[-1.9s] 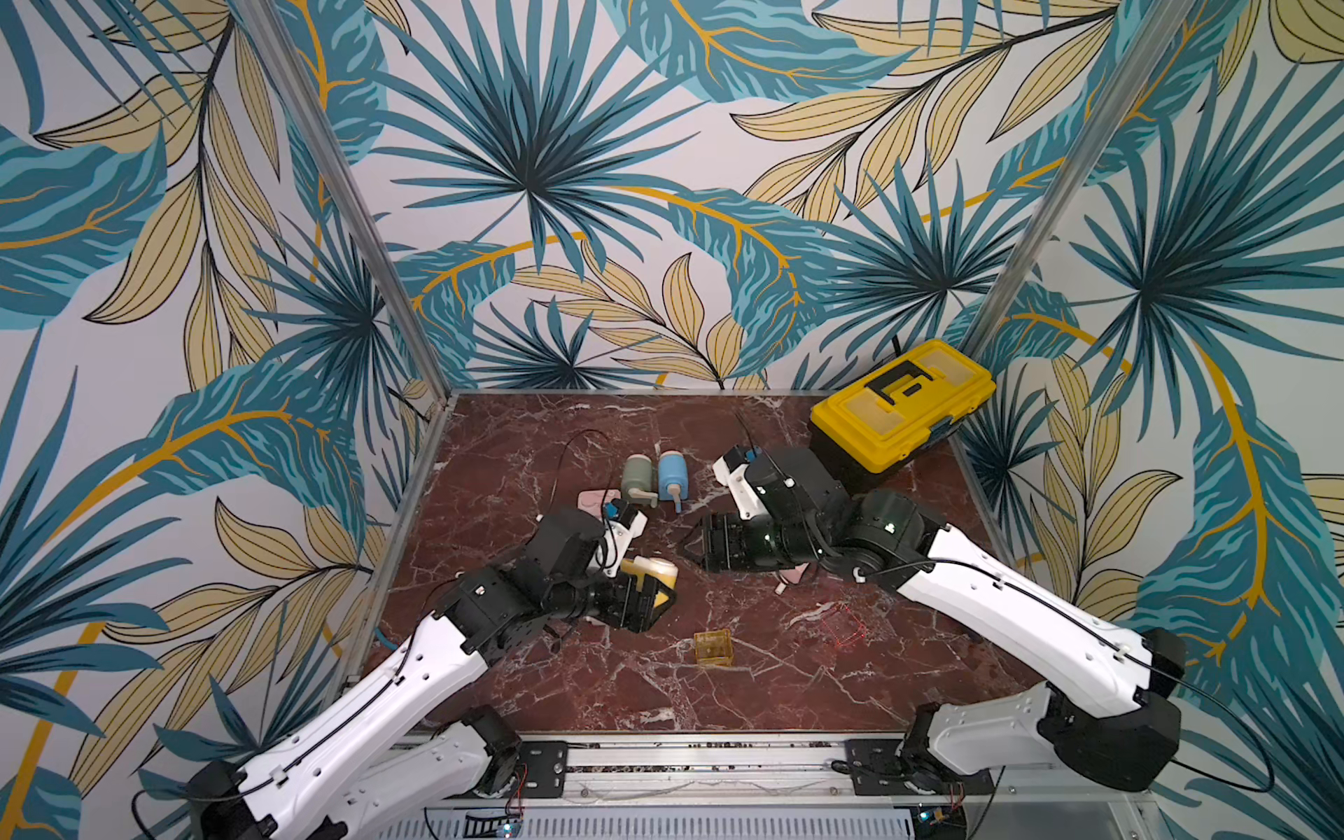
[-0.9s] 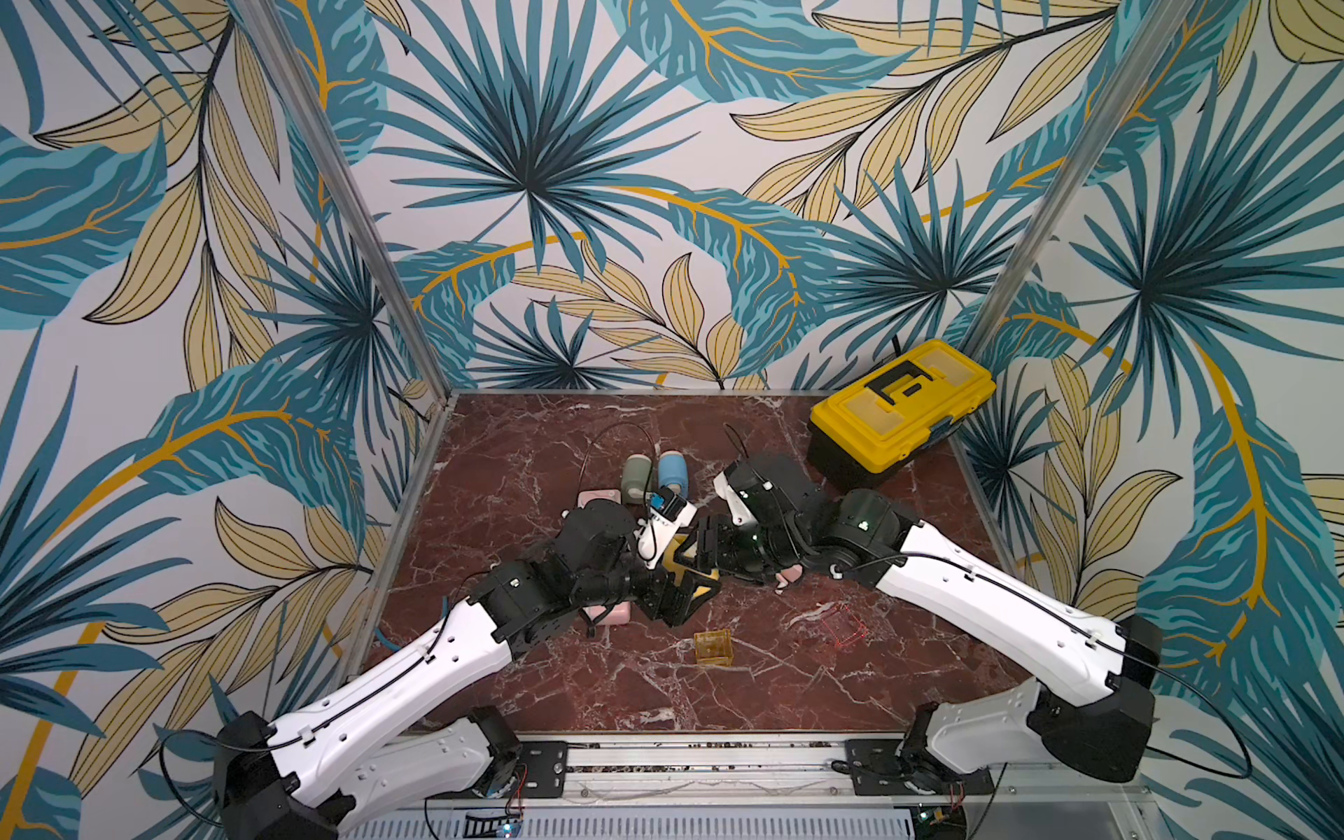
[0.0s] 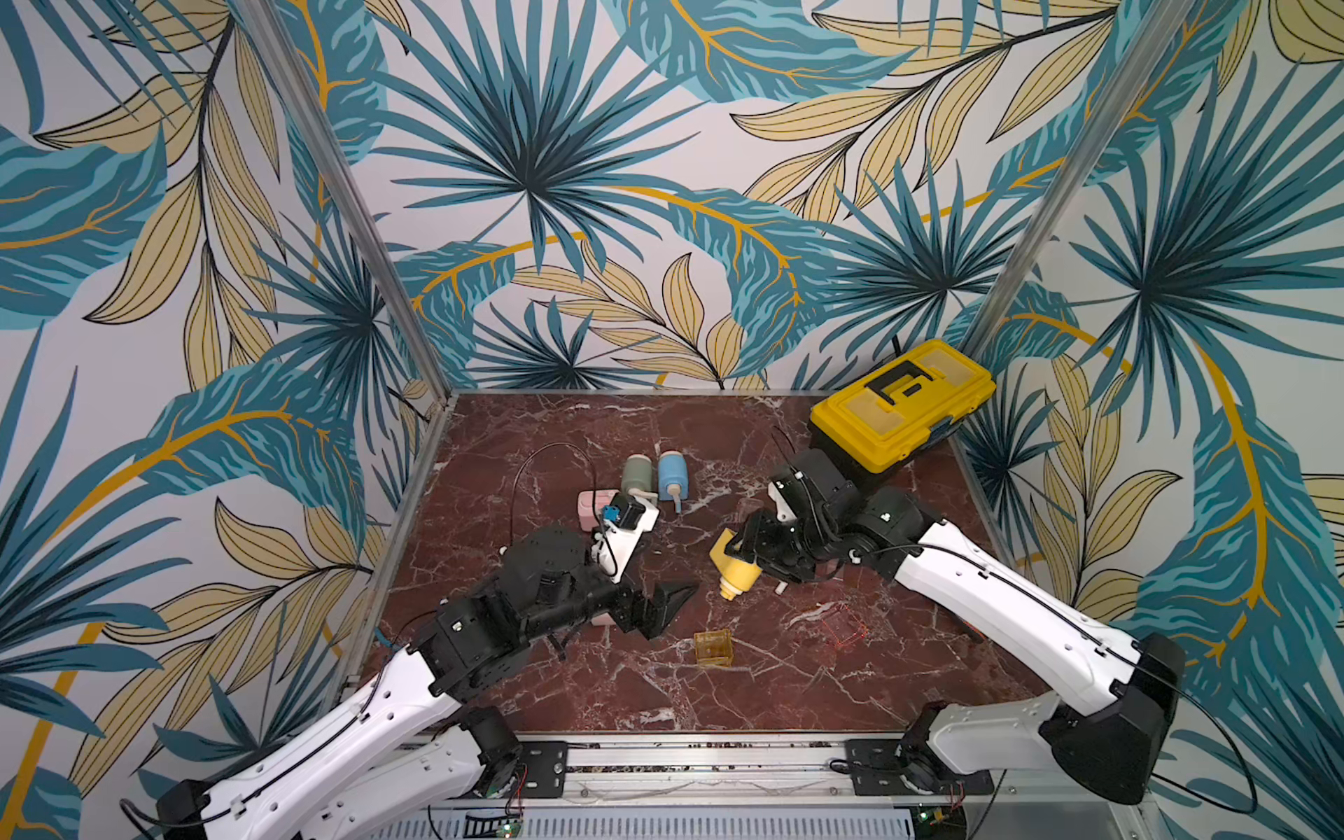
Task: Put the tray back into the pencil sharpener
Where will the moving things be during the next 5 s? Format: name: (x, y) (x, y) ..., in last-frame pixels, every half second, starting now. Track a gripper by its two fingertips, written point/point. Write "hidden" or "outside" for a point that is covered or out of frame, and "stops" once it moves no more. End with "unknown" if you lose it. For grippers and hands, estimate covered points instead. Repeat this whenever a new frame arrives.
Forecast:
yellow pencil sharpener: (735, 565) (789, 639) (782, 659) (771, 663) (766, 674) (761, 685) stops
robot's left gripper: (653, 541)/(697, 582) (619, 522)/(676, 535) (611, 520)/(670, 527) (612, 520)/(671, 529) (608, 517)/(668, 527) (607, 518)/(666, 529) (610, 522)/(669, 532) (679, 602)/(742, 625) (719, 663)/(786, 679) (733, 691)/(801, 700) (733, 698)/(798, 703)
robot's right gripper: (728, 551)/(752, 564) (780, 640)/(811, 650) (765, 655)/(795, 664) (752, 649)/(781, 658) (750, 651)/(780, 660) (748, 649)/(783, 660) (760, 622)/(799, 633) (816, 605)/(860, 614) (848, 608)/(893, 618) (856, 631)/(899, 642) (863, 641)/(906, 651)

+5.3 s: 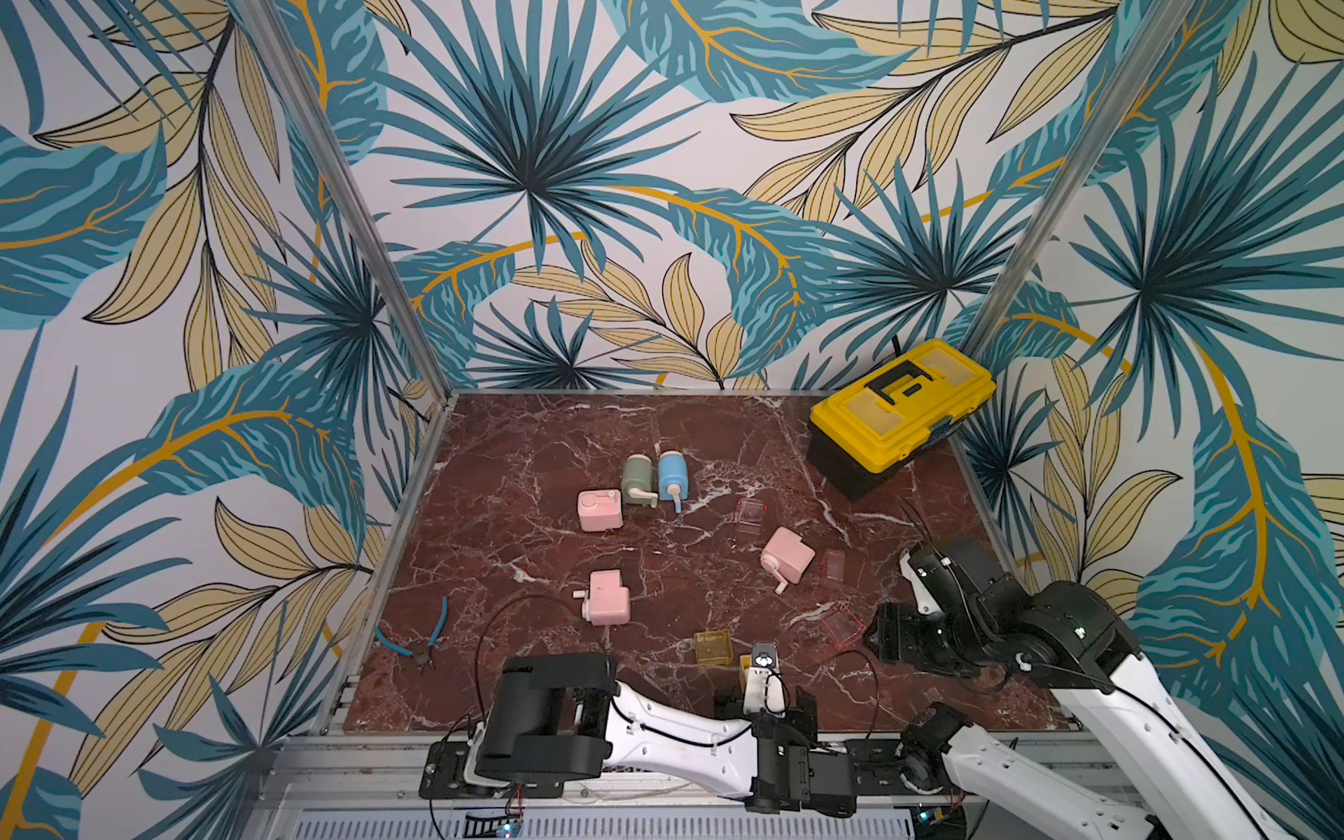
yellow pencil sharpener: (760, 691) (760, 691) (766, 690) (769, 676) (741, 647) (673, 621) (650, 629) (645, 643) stops
robot's left gripper: (734, 686)/(795, 690) (743, 687)/(788, 691) (749, 687)/(781, 690) (756, 687)/(788, 695) (734, 616)/(767, 627) (657, 586)/(685, 603) (637, 618)/(655, 645) (642, 624)/(651, 654) (638, 630)/(645, 661) (641, 626)/(650, 667) (640, 617)/(655, 665)
robot's right gripper: (865, 639)/(909, 649) (863, 638)/(907, 647) (864, 638)/(908, 646) (868, 628)/(911, 637) (863, 605)/(907, 615) (835, 576)/(877, 587) (821, 567)/(860, 578) (796, 559)/(833, 570) stops

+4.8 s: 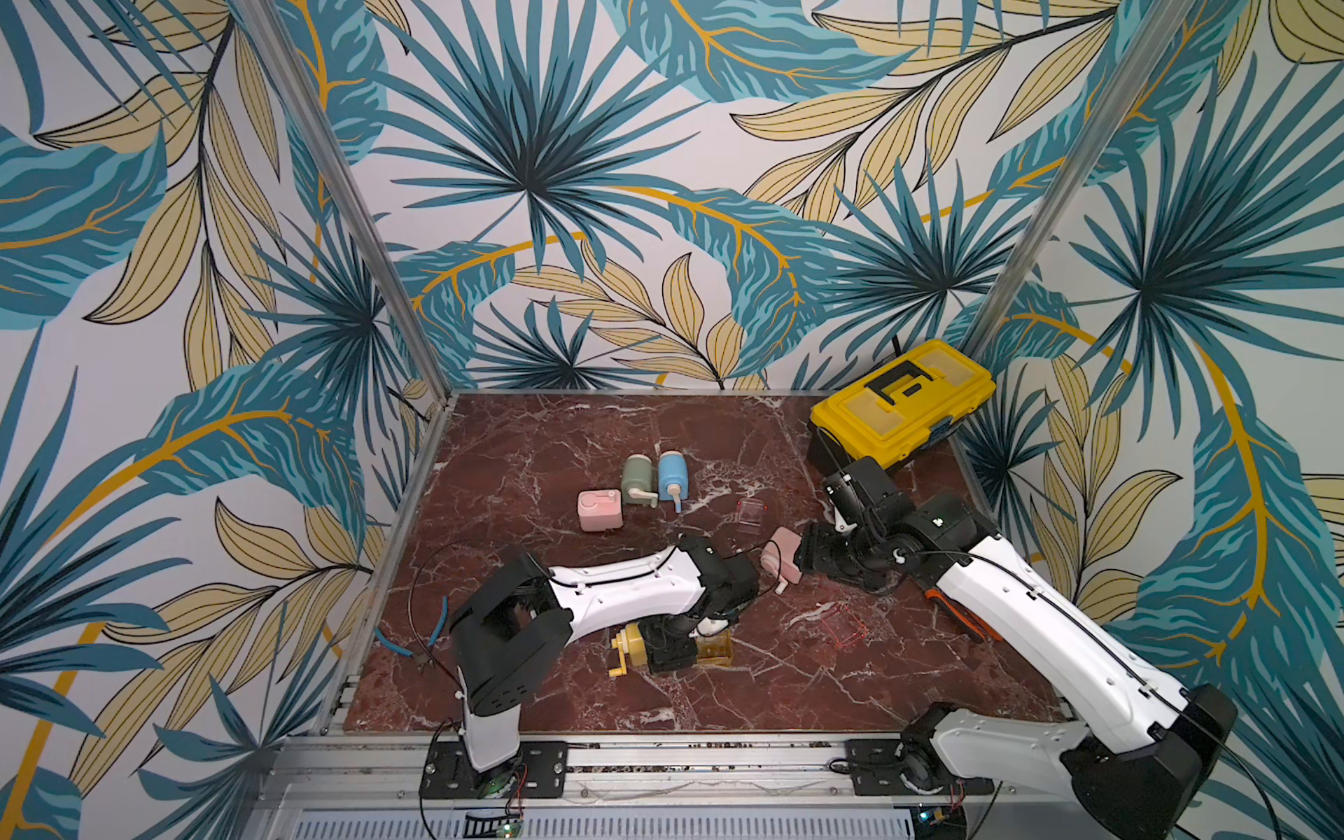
yellow pencil sharpener: (651, 647) (649, 644) (646, 642) (645, 642) (654, 644) (666, 645) (675, 643) stops
robot's left gripper: (643, 622)/(653, 669) (638, 610)/(659, 659) (631, 623)/(650, 666) (641, 626)/(652, 660) (650, 629)/(658, 657) (666, 631)/(672, 660) (678, 626)/(683, 655) stops
robot's right gripper: (796, 558)/(833, 569) (796, 566)/(833, 576) (766, 581)/(801, 590) (725, 614)/(753, 620) (718, 630)/(738, 634) (722, 638)/(735, 640) stops

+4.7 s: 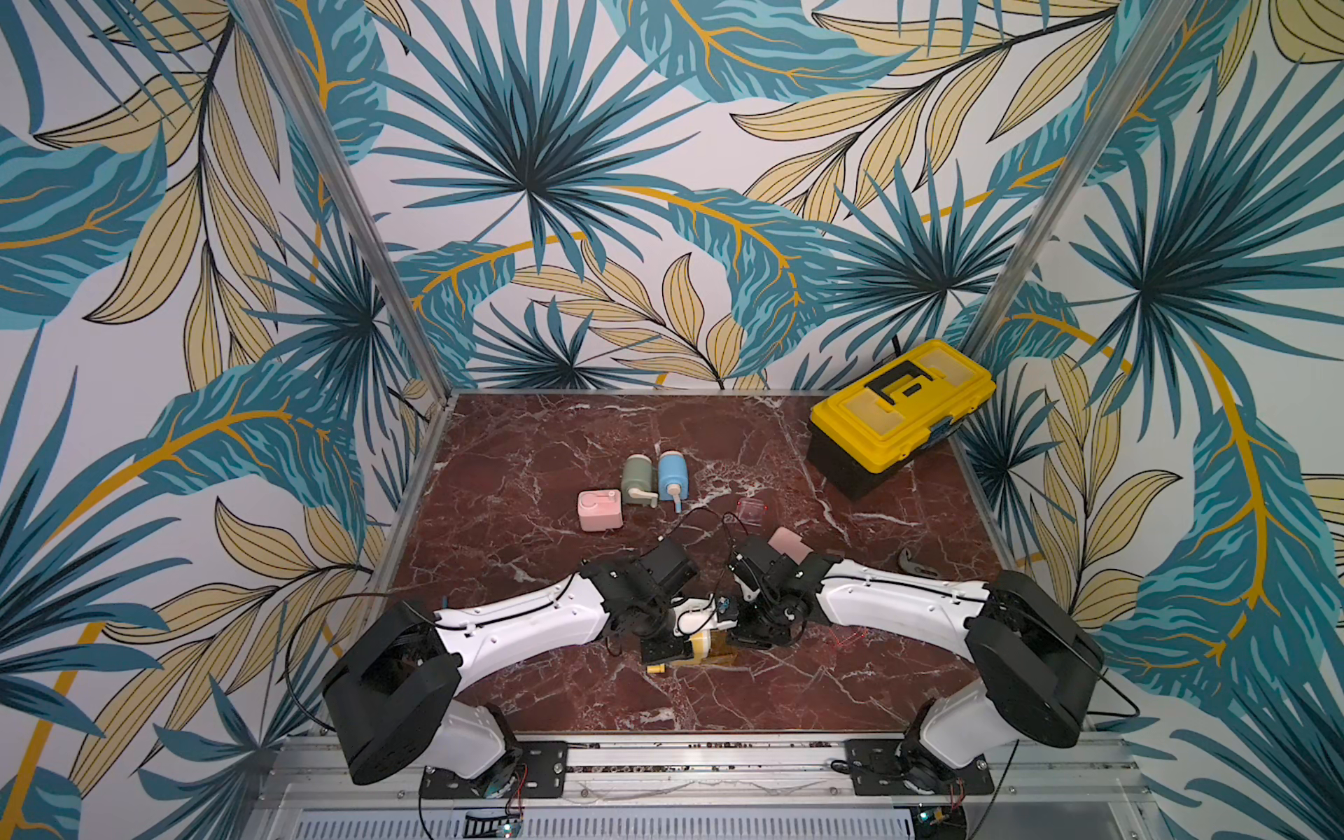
yellow pencil sharpener: (685, 643) (685, 643) (685, 643) (685, 643) (685, 643) (685, 643) (685, 643) (685, 643) (683, 641) (682, 626) (682, 594)
robot's left gripper: (687, 628)/(690, 658) (687, 628)/(690, 658) (687, 627)/(689, 656) (686, 626)/(687, 656) (686, 626)/(687, 655) (686, 624)/(688, 654) (686, 624)/(688, 654) (685, 624)/(688, 654) (685, 623)/(688, 653) (683, 622)/(687, 652) (676, 587)/(689, 614)
robot's right gripper: (728, 642)/(731, 643) (724, 646)/(730, 647) (724, 646)/(731, 647) (724, 647)/(731, 646) (706, 641)/(720, 641) (724, 637)/(736, 640) (710, 637)/(716, 639) (716, 622)/(728, 627) (710, 637)/(716, 639) (701, 632)/(709, 635) (766, 587)/(782, 594)

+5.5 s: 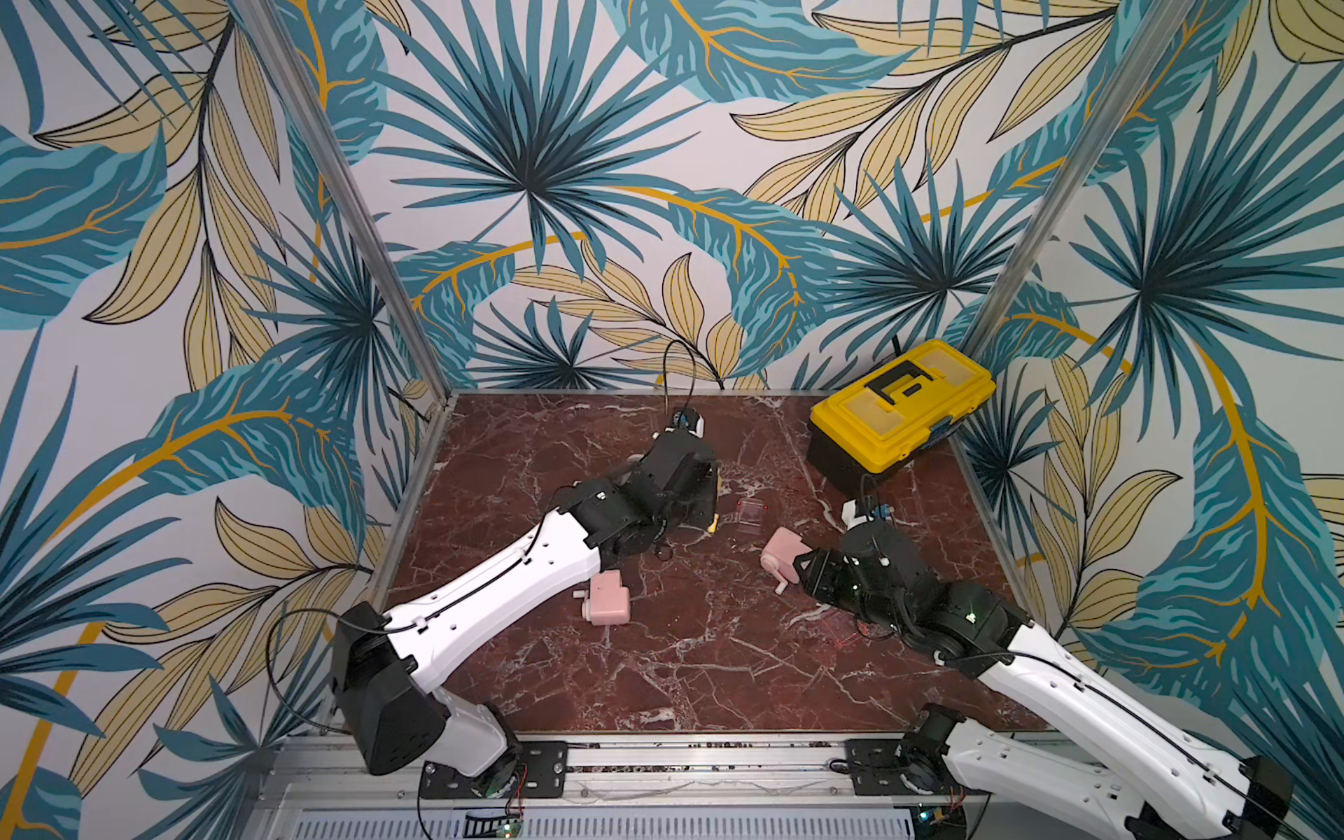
yellow pencil sharpener: (699, 504) (725, 481) (715, 484) stops
robot's left gripper: (684, 480)/(714, 484) (705, 470)/(733, 469) (697, 485)/(722, 483) (699, 483)/(723, 483) (693, 481)/(732, 481) (699, 468)/(741, 471) (634, 474)/(691, 483) (568, 547)/(629, 540) (538, 593)/(593, 565) (524, 596)/(575, 559) (522, 599)/(572, 561)
robot's right gripper: (796, 561)/(814, 568) (813, 562)/(832, 570) (811, 553)/(830, 560) (808, 549)/(827, 557) (804, 550)/(824, 558) (807, 548)/(827, 556) (798, 556)/(820, 561) (765, 582)/(788, 584) (667, 603)/(686, 582) (631, 617)/(637, 580) (620, 618)/(621, 581)

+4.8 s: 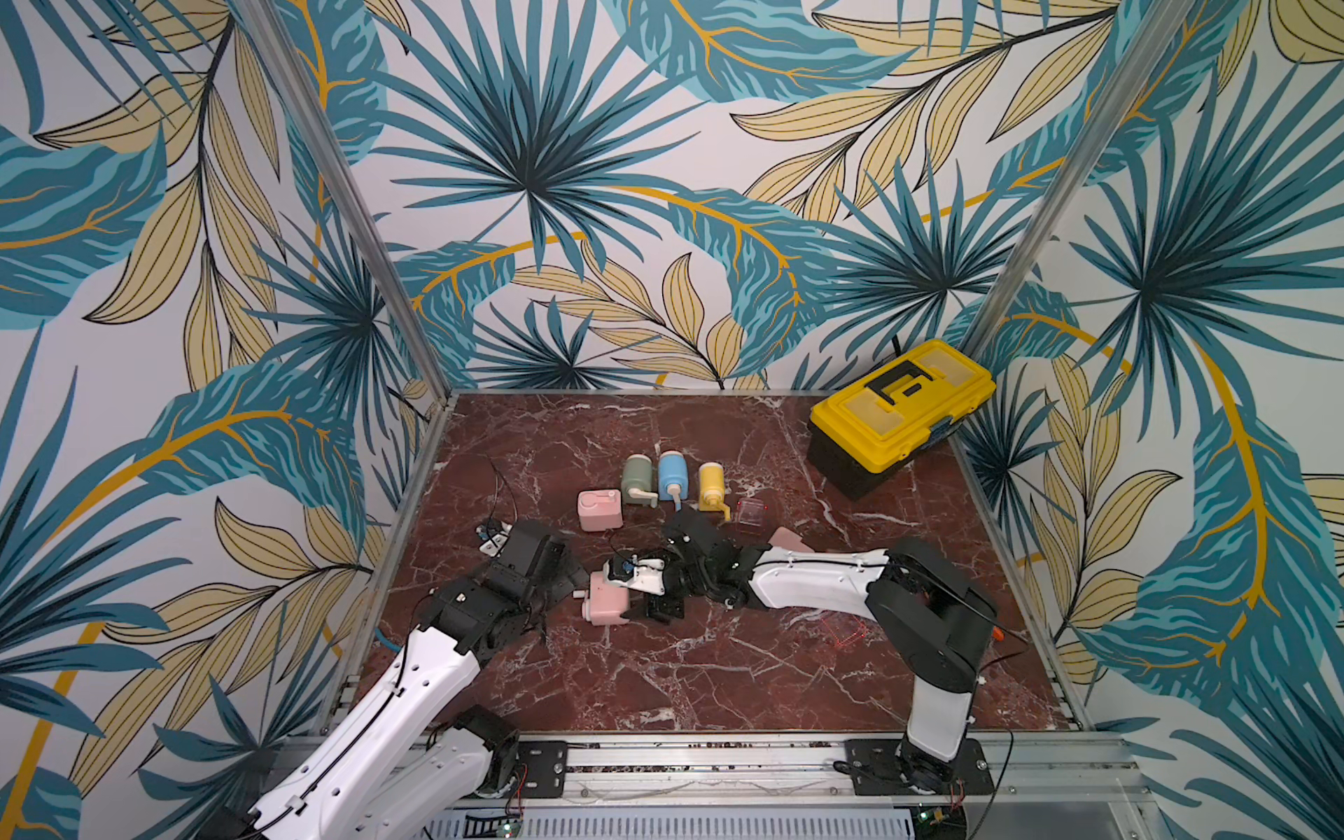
pink pencil sharpener: (605, 598) (603, 600) (603, 601) (603, 601) (602, 601) (601, 603) (621, 598) (641, 593) (653, 592) (645, 598) (641, 601)
robot's left gripper: (522, 599)/(572, 561) (521, 599)/(571, 561) (519, 600)/(569, 561) (518, 600)/(569, 563) (516, 599)/(568, 562) (508, 587)/(561, 554) (496, 530)/(563, 527) (579, 547)/(609, 615) (628, 582)/(624, 658) (642, 571)/(635, 645) (647, 581)/(641, 630)
robot's right gripper: (622, 615)/(623, 577) (617, 618)/(617, 582) (619, 623)/(619, 580) (618, 620)/(615, 582) (620, 625)/(617, 594) (617, 622)/(614, 597) (616, 627)/(617, 603) (652, 602)/(660, 587) (665, 604)/(673, 594) (656, 610)/(663, 601) (649, 610)/(656, 602)

